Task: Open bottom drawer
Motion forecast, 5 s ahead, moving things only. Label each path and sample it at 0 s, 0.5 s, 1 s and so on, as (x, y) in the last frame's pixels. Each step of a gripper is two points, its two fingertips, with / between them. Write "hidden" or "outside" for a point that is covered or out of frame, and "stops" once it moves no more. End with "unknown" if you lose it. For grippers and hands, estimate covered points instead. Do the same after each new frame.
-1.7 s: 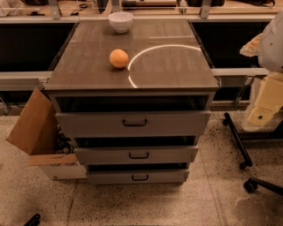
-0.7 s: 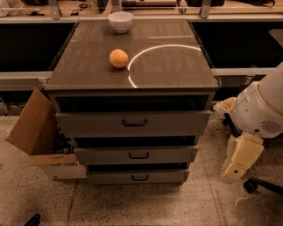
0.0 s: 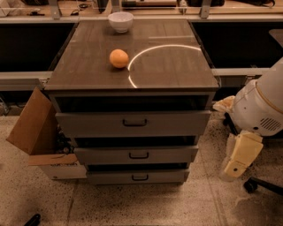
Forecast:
robot gripper with yellow fingers: (214, 107)/(225, 178) (199, 129)/(210, 196) (185, 152)/(195, 214) (173, 167)/(183, 224) (166, 169)/(175, 224) (159, 171)/(168, 224) (157, 173)/(166, 223) (159, 175)/(168, 224) (163, 179)/(172, 224) (161, 179)/(171, 224) (160, 177)/(170, 220)

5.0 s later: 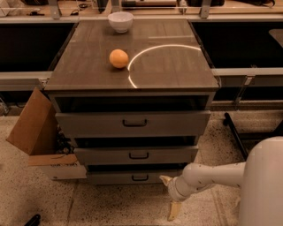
gray drawer with black handle: (138, 175) (138, 175) (138, 175) (138, 175) (138, 175) (138, 175) (138, 175) (138, 175) (138, 177) (138, 180) (138, 183)
robot gripper with yellow fingers: (160, 177)/(170, 220) (160, 174)/(169, 213) (159, 172)/(168, 210) (158, 171)/(167, 207) (157, 169)/(165, 205) (156, 167)/(164, 202) (156, 166)/(164, 200) (158, 168)/(164, 198) (159, 172)/(161, 195) (160, 178)/(162, 196) (161, 184)/(162, 197)

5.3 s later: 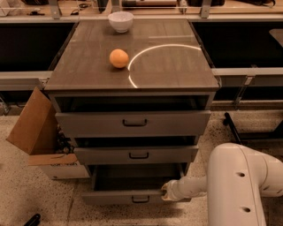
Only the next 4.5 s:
gray drawer with black handle: (138, 185) (138, 185) (138, 185) (138, 186) (138, 186) (138, 191) (138, 196) stops
robot gripper with yellow fingers: (162, 188)/(163, 198) (161, 185)/(164, 203) (160, 177)/(168, 216) (160, 183)/(168, 218) (160, 189)/(165, 213) (162, 197)/(165, 213) (164, 205)/(166, 219) (164, 202)/(167, 219) (164, 197)/(170, 223) (164, 193)/(172, 224)

